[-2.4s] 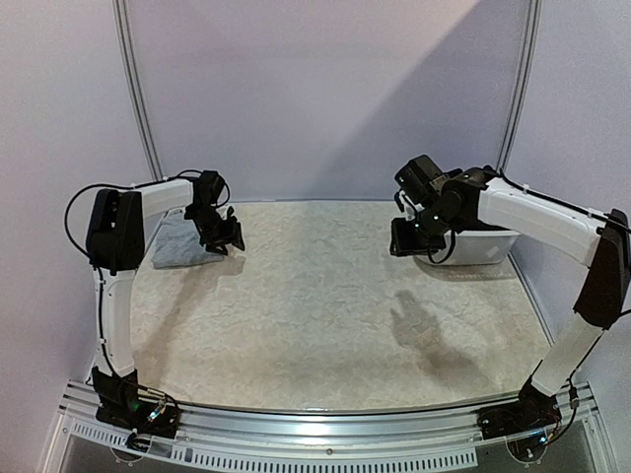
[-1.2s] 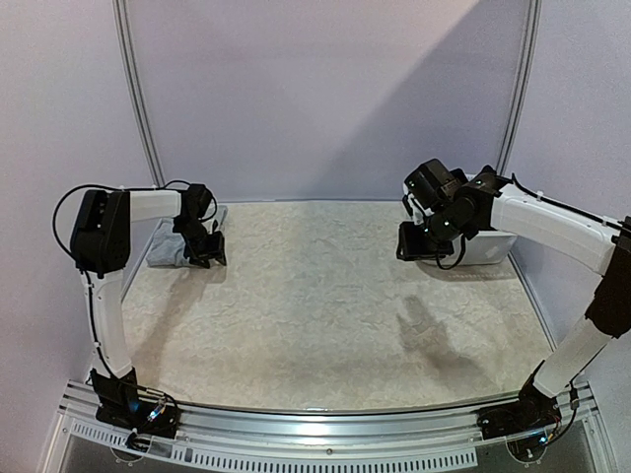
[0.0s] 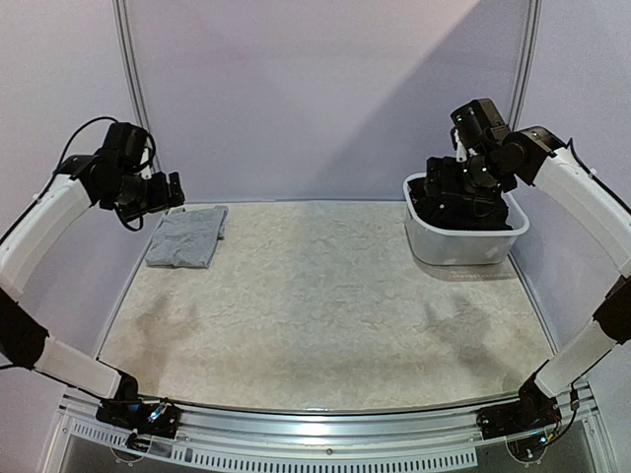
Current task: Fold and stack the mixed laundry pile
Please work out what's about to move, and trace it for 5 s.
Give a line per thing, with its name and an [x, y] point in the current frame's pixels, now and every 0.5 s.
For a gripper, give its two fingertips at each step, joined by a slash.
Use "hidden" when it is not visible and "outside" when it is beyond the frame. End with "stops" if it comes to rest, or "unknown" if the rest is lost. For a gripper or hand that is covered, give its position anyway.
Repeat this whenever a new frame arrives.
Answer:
black button-up shirt: [459, 205] [459, 205] [459, 204] [459, 203] [447, 173] [435, 143] [378, 179] [340, 280] [331, 317] stops
robot's left gripper: [147, 210]/[184, 198] [156, 224]/[182, 214] [171, 228]/[196, 219] [177, 226]/[201, 219] [194, 217]/[217, 210] [213, 211]/[236, 205] [203, 203]/[227, 197] [198, 212]/[225, 209] [236, 266]/[261, 283] [285, 315]/[299, 340] [298, 343]/[309, 369]
robot's right gripper: [427, 185]/[468, 191] [470, 175]/[498, 194] [469, 179]/[488, 194] [473, 187]/[473, 187] [459, 134]/[459, 134] [437, 73]/[437, 73] [386, 5]/[386, 5] [396, 161]/[430, 172] [413, 217]/[448, 223] [411, 263]/[442, 267] [416, 278]/[440, 287]

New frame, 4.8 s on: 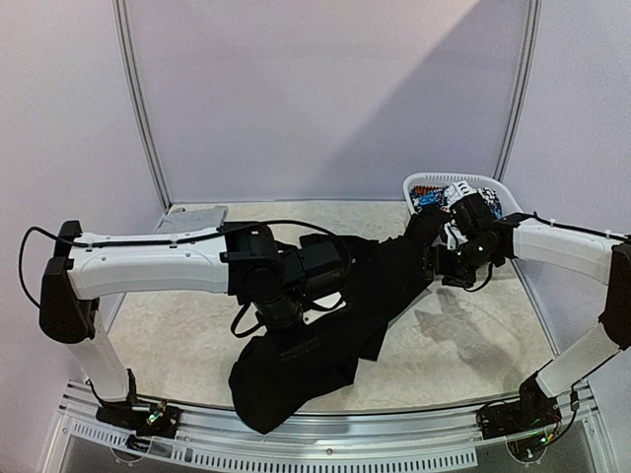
black button-up shirt: [331, 317] [331, 317] [331, 317] [331, 317] [334, 311] [338, 301] [334, 300] [332, 300] [316, 292] [312, 252] [313, 207]
robot's left gripper: [292, 330]/[304, 354] [304, 355]/[313, 378] [316, 375]/[323, 395] [314, 376]/[322, 399] [319, 379]/[319, 379] [298, 333]/[299, 333] [259, 322]/[260, 322] [260, 321]/[260, 322] [253, 291]/[253, 291] [224, 204]/[225, 204] [199, 134]/[199, 134]
robot's right gripper: [417, 275]/[442, 281] [412, 281]/[432, 289] [410, 276]/[422, 282] [416, 279]/[416, 279] [433, 278]/[437, 280] [437, 281]/[452, 289] [413, 278]/[430, 293] [402, 286]/[411, 293] [418, 239]/[418, 239] [442, 166]/[442, 166] [487, 75]/[487, 75]

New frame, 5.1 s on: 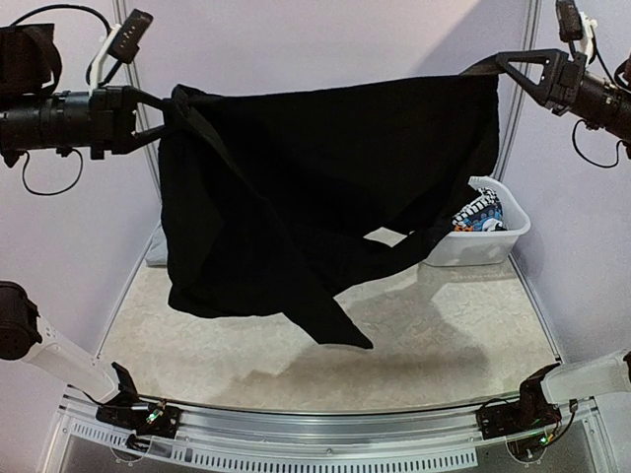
black button-up shirt: [314, 195] [316, 205] [330, 232] [327, 233] [327, 233] [327, 251] [327, 251] [327, 251] [327, 251] [325, 251] [318, 255]
robot's left gripper: [191, 117]/[191, 117] [210, 119]/[210, 119] [238, 178]/[238, 178] [248, 178]/[248, 178] [238, 193]/[254, 177] [219, 192]/[244, 174] [208, 271]/[230, 264] [221, 279]/[235, 274] [232, 270]/[234, 270] [227, 267]/[227, 267] [203, 236]/[204, 236]
robot's right gripper: [497, 58]/[497, 58] [476, 69]/[476, 69] [388, 143]/[388, 143] [381, 144]/[381, 144] [380, 134]/[397, 142] [377, 154]/[401, 162] [356, 240]/[378, 230] [346, 278]/[368, 265] [354, 293]/[371, 283] [357, 282]/[357, 282] [335, 249]/[335, 249]

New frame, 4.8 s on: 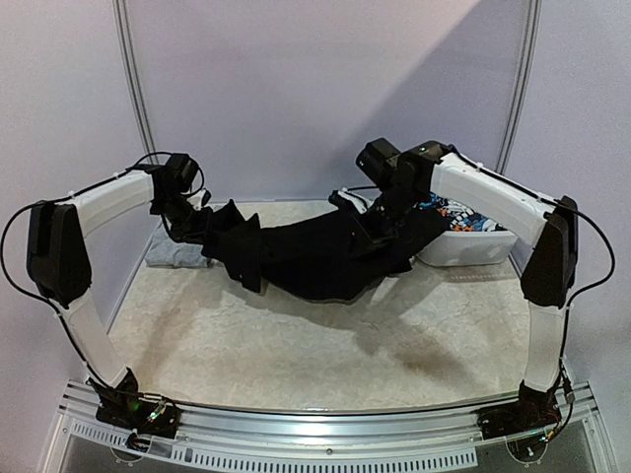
black button-up shirt: [321, 251] [310, 263] [307, 266] [307, 266] [307, 266] [307, 266] [307, 266] [307, 266] [303, 266] [294, 268] [295, 260]
robot's left gripper: [211, 243]/[211, 243] [188, 242]/[207, 241] [177, 249]/[203, 250] [204, 294]/[226, 297] [228, 285]/[250, 287] [234, 280]/[254, 282] [245, 285]/[266, 288] [277, 278]/[297, 282] [292, 281]/[311, 285] [300, 277]/[317, 281] [295, 266]/[313, 268]
robot's right gripper: [346, 258]/[346, 258] [319, 256]/[335, 261] [344, 257]/[362, 257] [369, 308]/[384, 298] [410, 259]/[423, 265] [414, 238]/[423, 246] [414, 249]/[427, 259] [404, 251]/[416, 260] [401, 246]/[402, 246] [376, 247]/[376, 247] [354, 194]/[358, 200]

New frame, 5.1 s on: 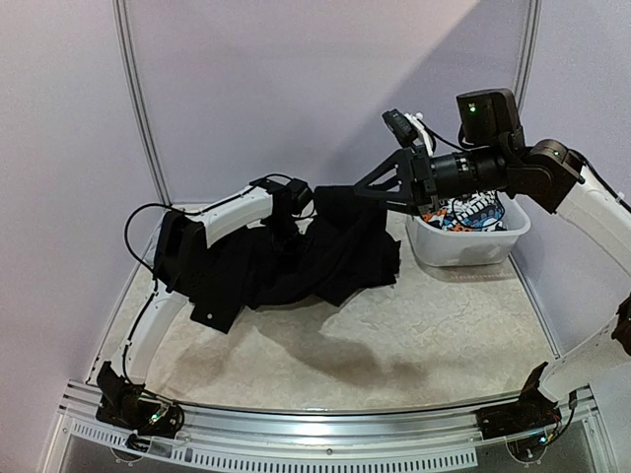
black button-up shirt: [296, 258] [304, 277] [305, 278] [306, 277] [307, 277] [309, 277] [308, 276] [308, 276] [307, 276] [305, 277] [295, 276]
robot's left gripper: [293, 265]/[311, 268] [265, 223]/[292, 224] [215, 290]/[239, 292] [245, 323]/[263, 319] [257, 311]/[257, 311] [237, 240]/[237, 240] [223, 240]/[254, 248] [231, 324]/[258, 328] [266, 320]/[286, 318] [266, 315]/[266, 315] [219, 291]/[219, 291]
robot's right gripper: [355, 191]/[364, 201] [396, 215]/[437, 221] [386, 252]/[417, 250] [367, 258]/[395, 251] [380, 271]/[410, 264] [387, 264]/[416, 258] [377, 266]/[398, 265] [380, 266]/[402, 266] [391, 277]/[413, 277] [392, 278]/[413, 278] [376, 267]/[391, 269]

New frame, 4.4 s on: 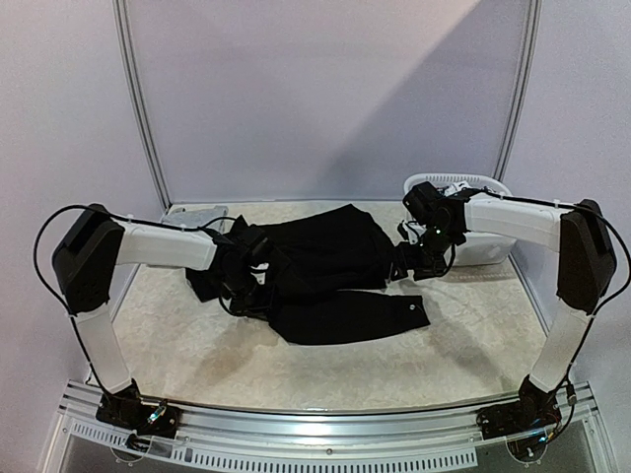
black button-up shirt: [307, 277] [296, 276] [286, 276] [294, 272] [307, 285] [311, 299] [312, 300] [312, 300] [312, 300] [312, 300] [306, 293]
robot's left gripper: [272, 318]/[272, 318] [223, 289]/[223, 289] [205, 285]/[205, 285] [200, 246]/[200, 246] [214, 281]/[214, 281] [217, 295]/[255, 296] [171, 307]/[196, 302] [192, 318]/[210, 312] [206, 310]/[218, 307] [205, 298]/[205, 298] [156, 205]/[156, 205]
robot's right gripper: [392, 278]/[414, 278] [379, 267]/[394, 269] [375, 273]/[375, 273] [408, 269]/[408, 269] [426, 295]/[426, 295] [415, 307]/[434, 303] [395, 274]/[412, 273] [387, 278]/[403, 278] [389, 280]/[405, 279] [389, 277]/[405, 276] [384, 268]/[400, 267]

